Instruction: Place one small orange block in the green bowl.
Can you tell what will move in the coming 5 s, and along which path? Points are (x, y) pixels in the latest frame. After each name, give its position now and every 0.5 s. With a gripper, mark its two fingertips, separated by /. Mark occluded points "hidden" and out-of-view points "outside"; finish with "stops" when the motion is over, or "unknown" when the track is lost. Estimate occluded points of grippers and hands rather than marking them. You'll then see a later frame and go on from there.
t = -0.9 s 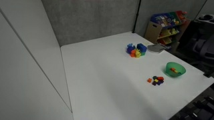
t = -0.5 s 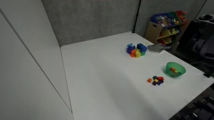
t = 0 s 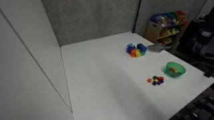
small orange block: (149, 80) (149, 80) (149, 80) (149, 80) (149, 80) (149, 80) (149, 80) (149, 80) (149, 80) (150, 76) (155, 68)
gripper: outside/(204, 44) (191, 48)/(178, 51) (174, 58)/(163, 60) (172, 59)/(162, 62) (165, 64)/(157, 67) (158, 69)/(151, 73) (154, 73)/(148, 77) (152, 76)/(146, 81) (151, 79)/(148, 83) (150, 78)/(148, 79) (156, 67)/(154, 68)

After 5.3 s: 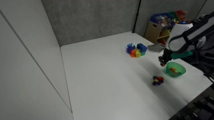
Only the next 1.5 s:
small orange block: (163, 64) (175, 71) stops
gripper: (165, 64)/(162, 65) (184, 63)/(178, 63) (188, 61)/(176, 61) (185, 52)/(173, 52)

